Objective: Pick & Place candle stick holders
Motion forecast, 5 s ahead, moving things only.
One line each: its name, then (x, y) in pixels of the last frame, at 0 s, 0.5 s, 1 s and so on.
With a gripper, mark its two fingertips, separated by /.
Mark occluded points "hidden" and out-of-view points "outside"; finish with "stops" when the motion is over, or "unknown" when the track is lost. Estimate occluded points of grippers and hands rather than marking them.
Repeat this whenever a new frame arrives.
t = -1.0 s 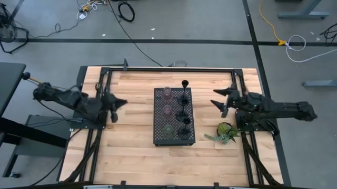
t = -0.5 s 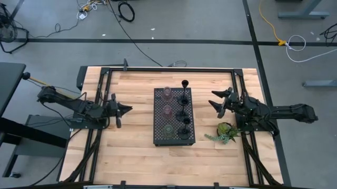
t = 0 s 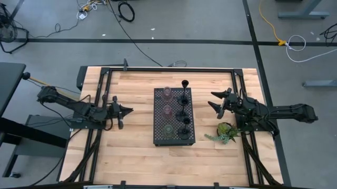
robot's left gripper: (133, 109)/(133, 110) (133, 109)/(133, 110) (132, 107)/(132, 107) (129, 97)/(130, 98) (128, 92)/(128, 93) (126, 89)/(127, 89) (127, 89)/(127, 90) (132, 113)/(132, 114) stops
robot's right gripper: (207, 101)/(211, 93) (207, 101)/(211, 93) (210, 99)/(213, 91) (219, 94)/(221, 86) (216, 95)/(219, 87) (212, 111)/(212, 100) (211, 113)/(211, 103) stops

